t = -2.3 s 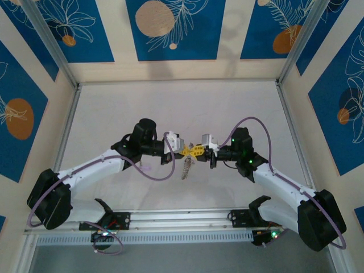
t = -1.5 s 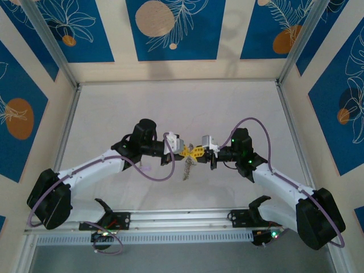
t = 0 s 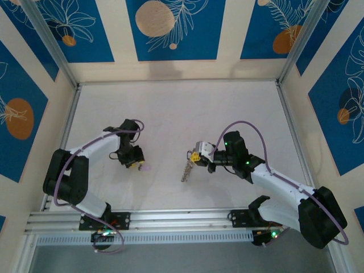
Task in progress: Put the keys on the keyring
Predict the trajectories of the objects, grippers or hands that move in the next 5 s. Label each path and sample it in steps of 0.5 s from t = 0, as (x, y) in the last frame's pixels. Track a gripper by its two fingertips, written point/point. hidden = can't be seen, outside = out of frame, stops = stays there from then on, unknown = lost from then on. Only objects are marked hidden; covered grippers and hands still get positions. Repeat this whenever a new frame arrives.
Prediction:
key with purple tag: (144, 167) (144, 167) (145, 168) (145, 169) (145, 169) (146, 169) (146, 169) (145, 169) (148, 165) (157, 154) (167, 150)
robot's left gripper: (135, 165)/(141, 162) (140, 171)/(145, 169) (141, 172)/(145, 171) (141, 172)/(143, 171) (140, 173)/(143, 171) (141, 174)/(143, 173) (141, 174)/(144, 173) (142, 172)/(142, 172) (142, 166)/(142, 166) (157, 150)/(157, 150) (171, 150)/(171, 150)

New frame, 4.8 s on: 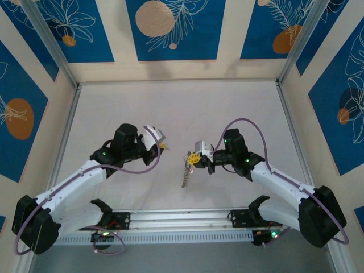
key with purple tag: (164, 147) (172, 154) (179, 160) (182, 162) (182, 162) (181, 163) (180, 163) (180, 166) (179, 169) (175, 172) (174, 172)
robot's left gripper: (165, 147)/(165, 147) (176, 156)/(176, 156) (183, 162)/(183, 162) (182, 163)/(182, 163) (182, 164)/(182, 164) (180, 167)/(180, 167) (181, 167)/(181, 167) (180, 167)/(180, 167) (175, 171)/(175, 171) (175, 159)/(174, 168) (175, 149)/(177, 159)
robot's right gripper: (188, 161)/(188, 160) (187, 164)/(187, 164) (185, 165)/(185, 165) (186, 165)/(186, 165) (186, 164)/(186, 164) (187, 163)/(187, 163) (186, 161)/(186, 161) (185, 162)/(185, 161) (185, 161)/(185, 161) (189, 157)/(189, 156) (192, 154)/(192, 154)

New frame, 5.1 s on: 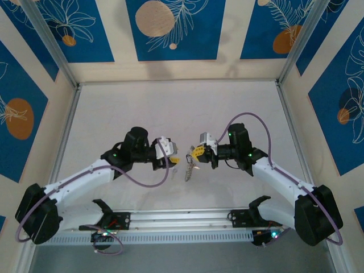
metal disc keyring: (190, 164) (190, 165) (191, 167) (189, 168) (187, 169) (187, 169) (187, 168) (190, 169) (195, 160) (200, 152) (205, 147)
key with red tag: (193, 166) (193, 166) (193, 167) (192, 169) hidden hidden hidden (193, 172) (197, 164) (199, 157) (202, 152)
key with black tag: (188, 159) (188, 160) (188, 162) hidden hidden hidden (185, 165) (187, 169) (198, 164) hidden hidden
robot's left gripper: (177, 150)/(179, 159) (187, 154)/(187, 160) (189, 158)/(189, 158) (186, 160)/(186, 160) (185, 160)/(185, 160) (185, 161)/(185, 161) (185, 157)/(185, 163) (172, 151)/(175, 161) (169, 160)/(173, 164) (175, 174)/(174, 181) (173, 165)/(171, 171)
robot's right gripper: (192, 154)/(192, 154) (190, 155)/(190, 155) (190, 156)/(190, 156) (189, 159)/(189, 157) (189, 162)/(189, 158) (188, 161)/(188, 158) (188, 161)/(188, 161) (191, 162)/(191, 162) (197, 153)/(197, 153) (202, 148)/(203, 148) (211, 140)/(211, 140)

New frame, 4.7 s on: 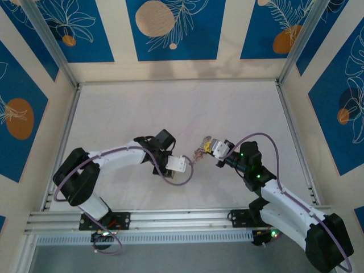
metal disc keyring: (202, 150) (207, 145) (211, 144) stops
key with red tag: (199, 154) (205, 150) (210, 149) stops
robot's left gripper: (173, 167)/(171, 174) (174, 166)/(172, 171) (177, 167)/(174, 173) (177, 167)/(175, 170) (177, 164)/(175, 169) (178, 162)/(177, 166) (178, 161)/(177, 165) (179, 160)/(177, 164) (178, 161)/(177, 164) stops
robot's right gripper: (206, 144)/(206, 144) (213, 138)/(213, 138) (215, 136)/(215, 136) stops

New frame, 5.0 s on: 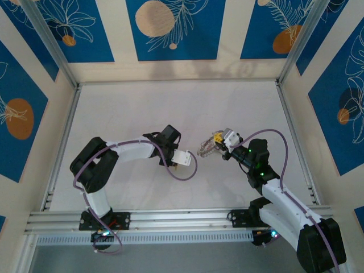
metal disc keyring: (211, 144) (211, 144) (211, 144) (203, 152) (191, 163) (189, 166) stops
key with purple tag: (176, 165) (176, 164) (176, 161) (178, 154) (181, 144) (185, 154) (186, 155) stops
key with red tag: (208, 148) (208, 148) (208, 148) (202, 154) (193, 163) (192, 165) stops
robot's left gripper: (178, 158)/(177, 161) (178, 158)/(177, 159) (176, 158)/(176, 158) (175, 144)/(175, 144) (180, 145)/(180, 145) (186, 155)/(186, 155) (186, 156)/(186, 156) (186, 157)/(186, 157) stops
robot's right gripper: (215, 135)/(215, 135) (215, 135)/(215, 135) (215, 135)/(215, 135) (206, 144)/(206, 144) (193, 154)/(193, 154) (191, 158)/(191, 158) stops

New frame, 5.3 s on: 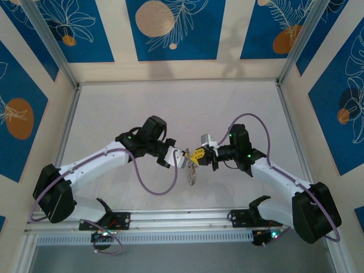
metal disc keyring: (190, 167) (191, 164) (190, 163) (189, 162) (189, 163) (184, 166) (175, 167) stops
key with purple tag: (187, 156) (187, 155) (187, 156) (187, 157) (187, 158) (182, 162) (172, 164) stops
key with red tag: (192, 166) (193, 164) (193, 163) (193, 163) (192, 163) (183, 167) (168, 169) stops
robot's left gripper: (187, 160)/(187, 160) (188, 158)/(187, 159) (187, 156)/(187, 160) (187, 149)/(187, 155) (187, 153)/(187, 153) (186, 154)/(186, 154) (187, 152)/(187, 152) (150, 132)/(156, 137) (113, 145)/(130, 139) (112, 150)/(128, 141) (114, 150)/(129, 140)
robot's right gripper: (191, 157)/(191, 157) (192, 155)/(192, 155) (192, 153)/(192, 153) (191, 154)/(191, 153) (190, 154)/(191, 153) (191, 156)/(191, 154) (190, 159)/(190, 155) (181, 162)/(181, 156) (162, 144)/(165, 142) (154, 155)/(159, 153) (158, 160)/(162, 158)

